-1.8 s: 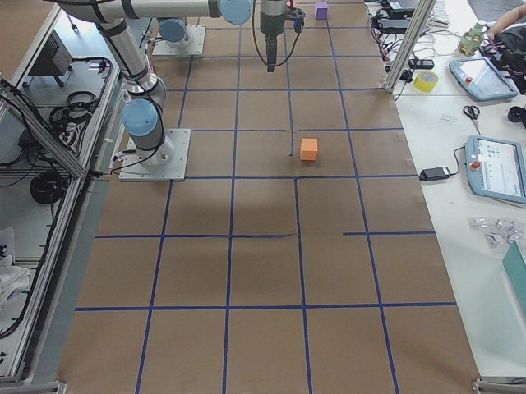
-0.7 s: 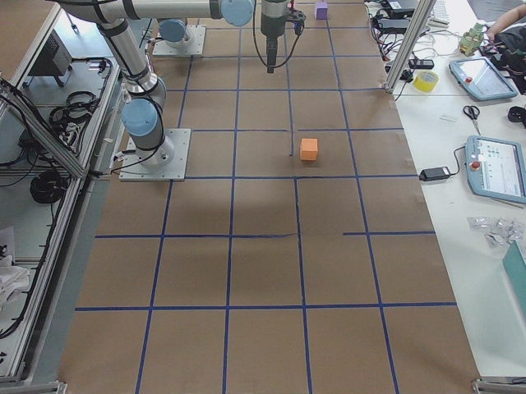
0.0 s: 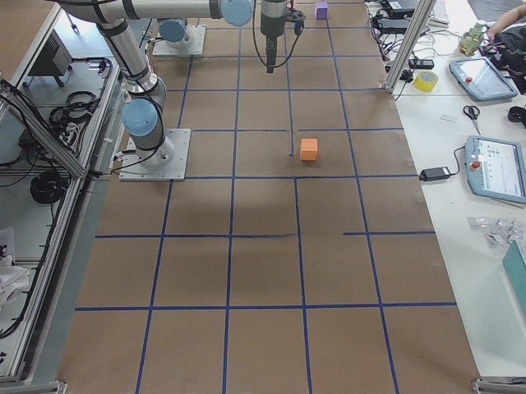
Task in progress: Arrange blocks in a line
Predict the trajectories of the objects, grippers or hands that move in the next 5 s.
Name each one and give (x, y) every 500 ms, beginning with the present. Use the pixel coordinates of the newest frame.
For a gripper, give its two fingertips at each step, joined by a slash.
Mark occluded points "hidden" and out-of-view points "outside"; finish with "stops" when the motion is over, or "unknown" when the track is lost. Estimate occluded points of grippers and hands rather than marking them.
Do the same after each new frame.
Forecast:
robot's right gripper: (270, 58)/(270, 73) (270, 58)/(270, 73) (271, 58)/(271, 74) (273, 61)/(273, 76) (286, 72)/(286, 88) (302, 95)/(301, 112) (313, 117)/(312, 134) (315, 129)/(314, 145) (313, 137)/(312, 154) stops

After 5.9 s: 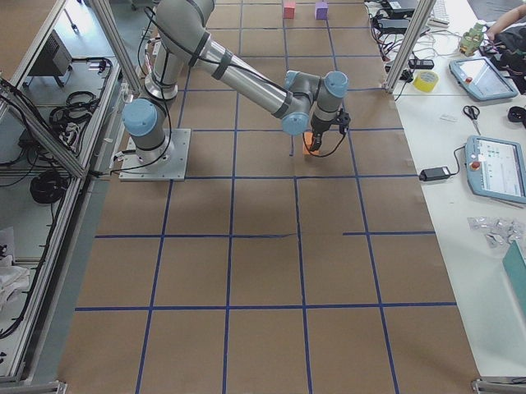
orange cube: (311, 144) (317, 106) (320, 92) (324, 80) (321, 78) (318, 77) (316, 79) stops
robot's left gripper: outside outside outside outside outside outside outside outside outside outside/(306, 8) (311, 40)/(314, 50)
robot's right gripper: (312, 140)/(311, 151) (317, 111)/(316, 121) (323, 86)/(323, 96) (324, 78)/(325, 87) (321, 75)/(322, 84) (319, 75)/(318, 84) (316, 78)/(316, 86) (315, 73)/(314, 85) (317, 58)/(316, 71) (318, 47)/(319, 62) (294, 52)/(294, 67)

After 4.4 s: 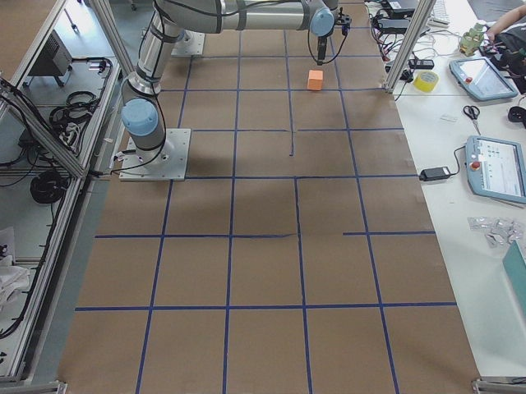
orange cube: (315, 80) (315, 80) (315, 80) (316, 80) (317, 79) (320, 61) (322, 33) (324, 5) (320, 2) (314, 3) (309, 4)
robot's left gripper: outside (310, 31)/(313, 41) (313, 61)/(315, 71) (311, 77)/(313, 87) (311, 82)/(313, 89) (320, 67)/(321, 73) (327, 33)/(329, 39) (322, 8)/(322, 14) outside/(317, 4) (308, 2)/(308, 7) (305, 7)/(305, 12)
robot's right gripper: (320, 48)/(320, 62) (299, 51)/(299, 66) (288, 56)/(288, 70) (275, 55)/(276, 71) stops

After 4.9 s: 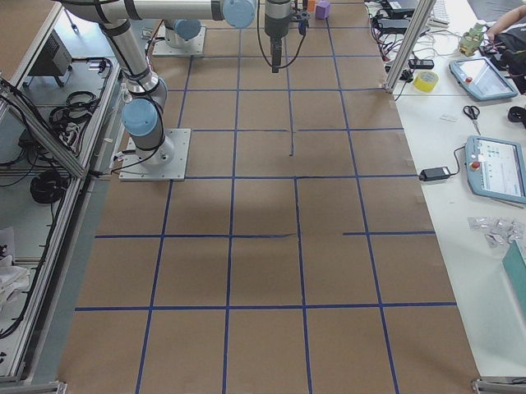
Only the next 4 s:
robot's left gripper: (305, 6)/(305, 11) (304, 9)/(304, 13) (301, 11)/(301, 16) (302, 1)/(302, 9) outside outside outside outside outside

